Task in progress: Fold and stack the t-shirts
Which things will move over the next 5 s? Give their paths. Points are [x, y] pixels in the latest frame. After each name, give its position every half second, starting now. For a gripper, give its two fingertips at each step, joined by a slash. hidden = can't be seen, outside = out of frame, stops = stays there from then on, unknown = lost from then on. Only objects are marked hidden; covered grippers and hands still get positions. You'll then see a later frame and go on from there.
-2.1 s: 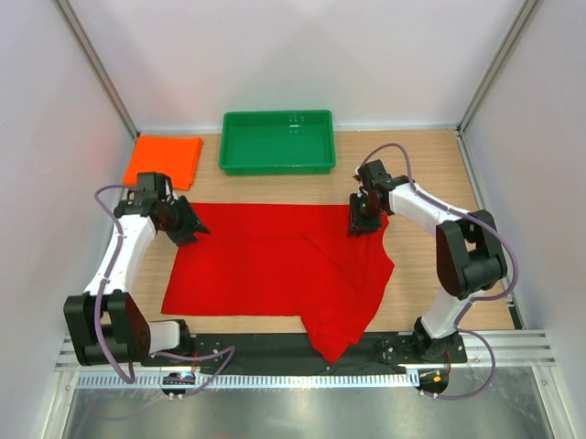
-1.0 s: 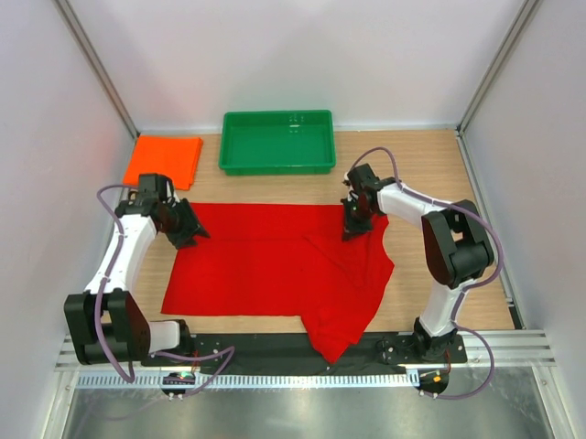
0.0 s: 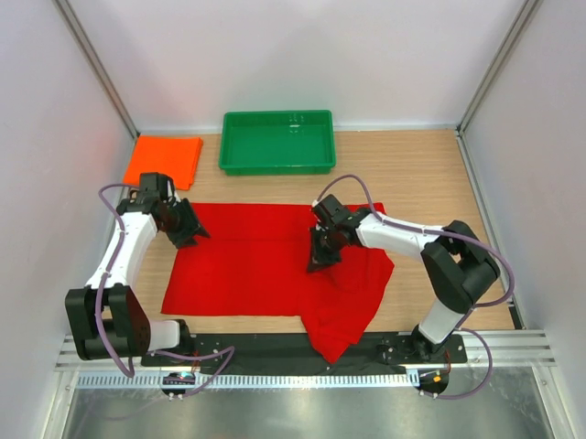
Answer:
red t-shirt: [287, 267] [287, 267] [287, 267] [290, 264] [292, 251] [292, 248] [292, 248] [292, 248] [291, 247] [288, 243] [286, 241]
robot's left gripper: [198, 242]/[208, 235] [198, 243]/[208, 236] [200, 236]/[209, 229] [199, 246]/[209, 238] [201, 249]/[212, 240] [215, 258]/[226, 250] [222, 267]/[233, 259] stops
robot's right gripper: [310, 270]/[310, 270] [312, 273]/[321, 274] [342, 241]/[361, 244] [350, 233]/[368, 237] [347, 207]/[367, 210] [352, 246]/[376, 246] [346, 306]/[363, 304] [348, 321]/[366, 319] [357, 321]/[357, 321] [321, 269]/[321, 269] [309, 253]/[321, 248]

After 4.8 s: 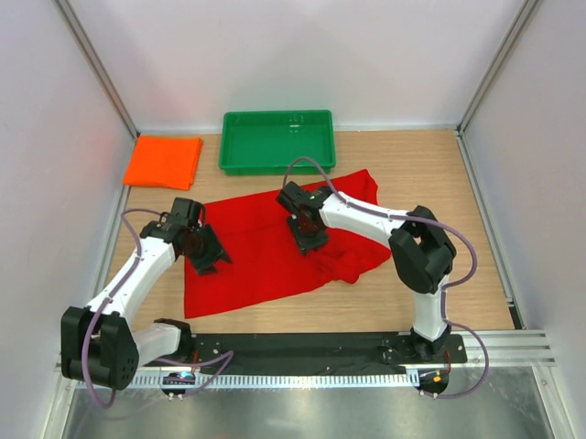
robot's left gripper: [218, 270]/[230, 261] [218, 270]/[230, 262] [218, 276]/[229, 267] [204, 284]/[214, 274] [188, 308]/[194, 298] [186, 322]/[190, 313] [186, 322]/[190, 313] [188, 317]/[193, 306] [191, 307]/[192, 306] stops
robot's right gripper: [305, 254]/[315, 250] [342, 260]/[359, 260] [354, 269]/[367, 276] [351, 277]/[359, 282] [358, 266]/[358, 266] [358, 263]/[358, 263] [359, 260]/[359, 260] [359, 260]/[359, 260] [360, 259]/[360, 259] [368, 255]/[368, 255] [370, 242]/[370, 242]

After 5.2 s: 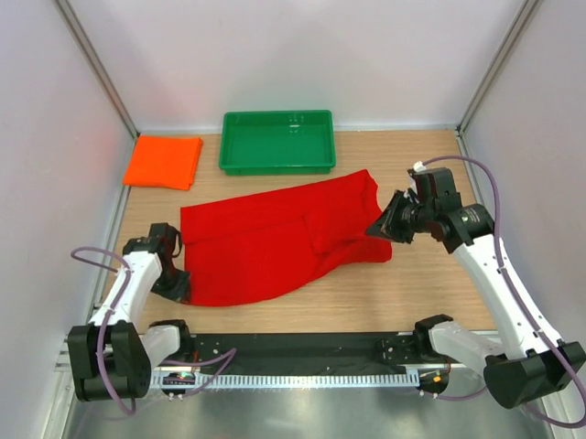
red t-shirt: [287, 238] [290, 231] [291, 227] [291, 224] stops
robot's left gripper: [186, 300]/[186, 300] [177, 282]/[177, 282] [174, 266]/[174, 266] [175, 253]/[175, 253] [178, 237]/[178, 237] [184, 231]/[184, 231] [181, 232]/[185, 228] [180, 229]/[190, 221] [208, 241]/[217, 233] [209, 243]/[217, 235] [212, 244]/[221, 236]
robot's right gripper: [368, 232]/[368, 232] [364, 215]/[364, 215] [352, 186]/[352, 186] [341, 169]/[341, 169] [341, 156]/[341, 156] [341, 156]/[341, 156] [340, 157]/[340, 157] [339, 153]/[339, 153] [333, 155]/[333, 155] [331, 158]/[331, 158] [336, 172]/[336, 172]

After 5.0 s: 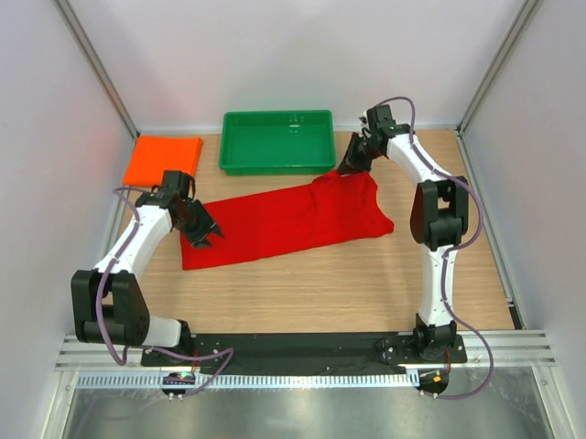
robot's left gripper: [213, 244]/[221, 236] [215, 247]/[224, 239] [217, 249]/[226, 240] [218, 251]/[227, 243] [218, 250]/[227, 243] [218, 249]/[228, 242] [220, 249]/[230, 241] [221, 249]/[230, 241] [238, 231]/[249, 219] [294, 202]/[302, 190] [303, 198]/[309, 187]
robot's right gripper: [338, 172]/[340, 173] [336, 169]/[352, 178] [323, 174]/[331, 182] [324, 173]/[330, 180] [319, 178]/[319, 179] [324, 179]/[324, 179] [322, 165]/[322, 165] [318, 171]/[318, 171] [322, 187]/[322, 187] [323, 189]/[324, 190] [325, 195]/[325, 195]

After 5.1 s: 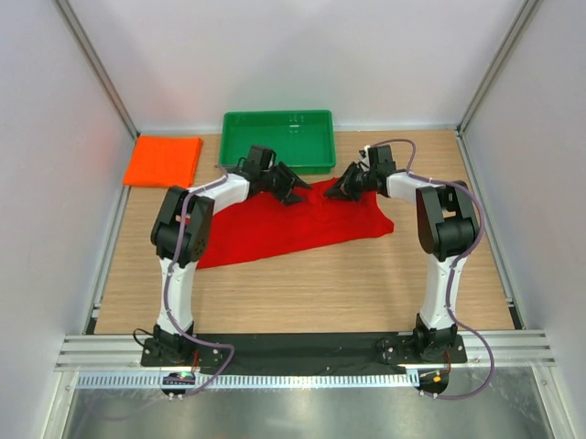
robot's left gripper: [305, 198]/[311, 188] [307, 202]/[311, 195] [309, 197]/[310, 196] [301, 199]/[301, 199] [300, 197]/[303, 193] [295, 198]/[303, 191] [299, 190]/[306, 183] [299, 194]/[306, 188] [302, 193]/[303, 192] [294, 196]/[294, 196] [296, 190]/[296, 190]
robot's right gripper: [325, 195]/[325, 196] [325, 196]/[325, 196] [325, 197]/[325, 197] [330, 198]/[330, 198] [339, 190]/[346, 195] [334, 168]/[342, 172] [330, 175]/[336, 178] [327, 178]/[333, 181] [328, 179]/[330, 180] [335, 180]/[335, 180] [342, 173]/[342, 173]

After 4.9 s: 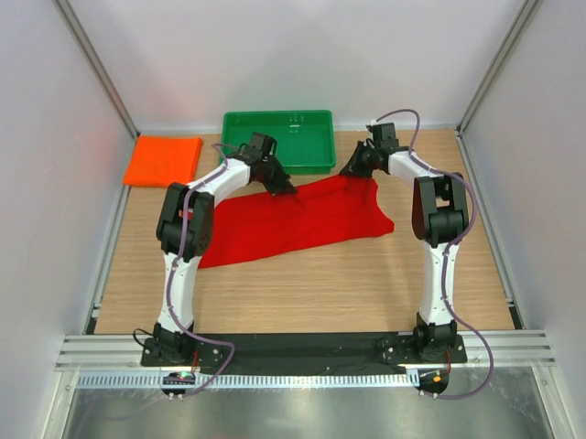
red t-shirt: [291, 220] [291, 220] [291, 219] [291, 219] [291, 220] [292, 220] [295, 221] [311, 223] [325, 225] stops
robot's left gripper: [295, 191]/[295, 191] [295, 197]/[296, 197] [292, 202]/[298, 197] [290, 197]/[295, 192] [267, 205]/[274, 202] [235, 230]/[244, 226] [223, 254]/[233, 249] [217, 259]/[228, 253] [223, 252]/[240, 247] [246, 237]/[264, 238] [246, 254]/[263, 255]
robot's right gripper: [342, 174]/[342, 174] [342, 171]/[343, 172] [341, 173]/[347, 176] [342, 180]/[342, 181] [345, 191]/[347, 192] [344, 183]/[358, 186] [301, 207]/[319, 212] [324, 221]/[341, 228] [358, 222]/[380, 226] [370, 198]/[391, 210] [373, 197]/[394, 206]

